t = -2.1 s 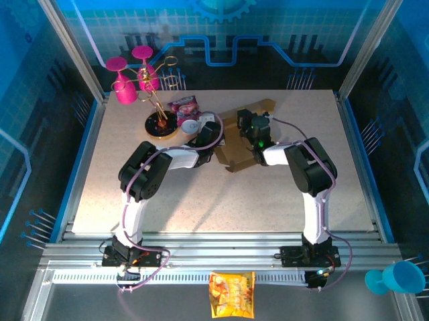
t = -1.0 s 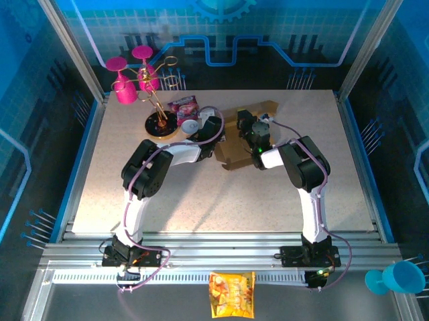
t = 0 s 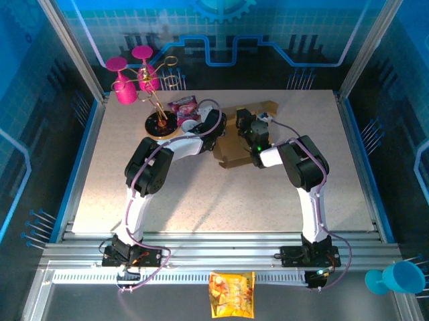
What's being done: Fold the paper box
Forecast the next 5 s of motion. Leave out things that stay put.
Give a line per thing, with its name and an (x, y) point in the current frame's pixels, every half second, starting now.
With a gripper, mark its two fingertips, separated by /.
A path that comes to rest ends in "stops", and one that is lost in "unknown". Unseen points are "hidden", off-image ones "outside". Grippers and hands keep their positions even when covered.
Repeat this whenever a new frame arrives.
brown cardboard box: (241, 134) (241, 132) (240, 141) (238, 153) (237, 165) (238, 166) (241, 163) stops
robot's left gripper: (214, 126)/(214, 126) (213, 126)/(213, 126) (210, 128)/(211, 128) (204, 140)/(204, 140) (206, 147)/(206, 147) (207, 147)/(207, 147) (209, 144)/(209, 144) stops
robot's right gripper: (237, 110)/(237, 110) (238, 112)/(237, 122) (272, 94)/(273, 110) (283, 98)/(288, 108) (262, 112)/(270, 120) (261, 117)/(269, 125) (261, 118)/(263, 121) (264, 112)/(271, 123) (271, 143)/(279, 151) (267, 142)/(275, 149) (267, 145)/(276, 152)

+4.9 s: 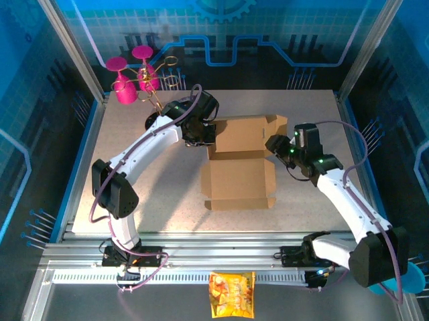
brown cardboard box: (240, 162) (239, 162) (239, 162) (239, 162) (238, 162) (237, 163) (237, 163) (237, 162) (236, 160) (233, 157) (231, 156)
robot's left gripper: (207, 143)/(208, 143) (207, 143)/(208, 143) (207, 143)/(208, 143) (207, 143)/(207, 143) (206, 140)/(206, 140) (204, 144)/(205, 144) (204, 145)/(204, 145) (205, 144)/(205, 144) (205, 142)/(205, 142) (201, 140)/(201, 140) (199, 140)/(199, 140)
robot's right gripper: (269, 143)/(277, 151) (262, 143)/(270, 151) (255, 142)/(263, 148) (253, 142)/(262, 149) (285, 123)/(294, 125) (276, 131)/(283, 131) (274, 132)/(274, 132) (270, 133)/(270, 133) (262, 121)/(281, 117) (280, 123)/(284, 124) (273, 123)/(273, 125)

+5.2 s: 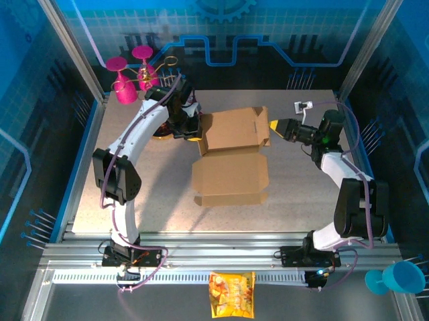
brown cardboard box: (231, 156) (230, 156) (230, 157) (230, 157) (231, 156) (232, 152) (230, 154) (228, 156) (231, 163) (239, 170) (239, 169)
robot's left gripper: (199, 139)/(199, 139) (199, 139)/(199, 139) (199, 139)/(199, 139) (199, 139)/(199, 139) (197, 141)/(197, 141) (198, 138)/(198, 138) (197, 138)/(197, 138) (196, 138)/(196, 138) (192, 138)/(201, 137) (181, 142)/(195, 133) (192, 139)/(201, 126)
robot's right gripper: (269, 124)/(270, 126) (260, 124)/(262, 125) (251, 127)/(257, 125) (249, 130)/(257, 127) (252, 127)/(252, 126) (253, 123)/(253, 122) (254, 124)/(254, 124) (253, 126)/(254, 126) (254, 134)/(255, 134) (260, 136)/(261, 135) (258, 137)/(259, 136)

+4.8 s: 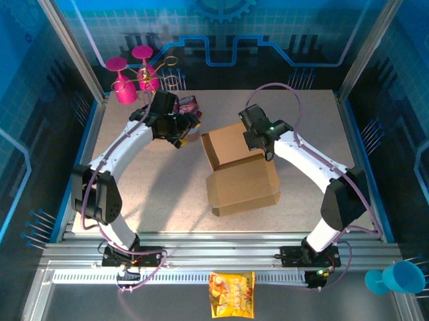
brown cardboard box: (239, 168) (238, 171) (240, 173) (240, 172) (243, 170) (246, 166) (247, 167) (246, 168) (245, 170) (245, 163) (245, 153)
robot's left gripper: (187, 140)/(197, 127) (197, 143)/(203, 132) (204, 141)/(204, 141) (200, 148)/(205, 138) (195, 140)/(207, 134) (196, 131)/(212, 133) (192, 165)/(207, 163) (202, 162)/(209, 160) (205, 163)/(205, 163) (204, 157)/(204, 157) (205, 152)/(206, 152)
robot's right gripper: (259, 136)/(260, 136) (257, 141)/(258, 141) (260, 143)/(260, 143) (261, 142)/(261, 142) (258, 140)/(259, 139) (256, 132)/(257, 132) (255, 132)/(255, 132) (253, 133)/(254, 133) (249, 135)/(250, 135) (245, 127)/(265, 121) (280, 173)/(293, 182)

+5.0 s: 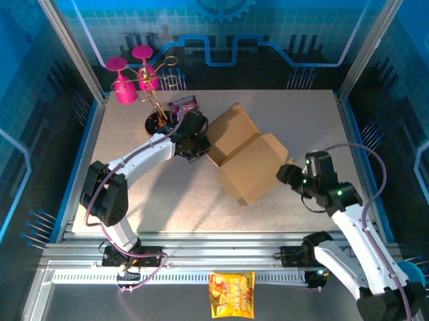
brown cardboard box: (245, 153) (245, 153) (247, 150) (251, 152) (249, 159) (235, 166) (230, 165) (228, 165) (227, 159) (228, 158) (229, 156)
robot's left gripper: (205, 152)/(206, 152) (206, 152)/(206, 152) (204, 156)/(212, 150) (197, 150)/(207, 139) (177, 143)/(186, 136) (185, 140)/(197, 140) (197, 137)/(210, 141) (203, 141)/(212, 144) (205, 141)/(205, 141) stops
robot's right gripper: (280, 173)/(294, 181) (268, 178)/(273, 182) (277, 167)/(278, 168) (291, 149)/(291, 149) (271, 137)/(271, 136) (239, 126)/(239, 126) (237, 127)/(237, 127) (238, 128)/(238, 128) (237, 130)/(237, 129) (270, 116)/(286, 114) (279, 130)/(284, 140)

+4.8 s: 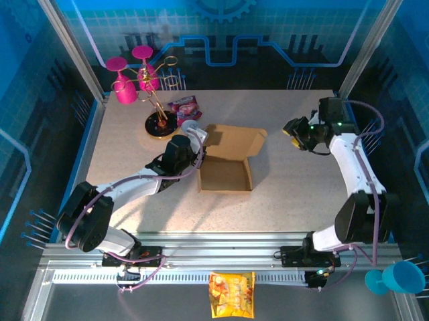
brown cardboard box: (229, 158) (230, 154) (231, 151) (230, 152) (228, 152) (226, 152) (223, 150) (222, 147) (223, 145) stops
robot's left gripper: (203, 145)/(203, 145) (204, 143)/(204, 143) (204, 143)/(204, 143) (203, 140)/(204, 141) (202, 140)/(203, 141) (202, 138)/(204, 139) (201, 135)/(205, 137) (190, 130)/(205, 134) (167, 120)/(175, 111) (189, 130)/(195, 119) (200, 130)/(205, 120)
robot's right gripper: (285, 131)/(291, 140) (272, 120)/(276, 130) (251, 112)/(255, 122) (254, 122)/(256, 133) (253, 126)/(254, 139) (247, 133)/(248, 145) (245, 138)/(245, 143) (244, 136)/(244, 136) (251, 132)/(251, 133) stops

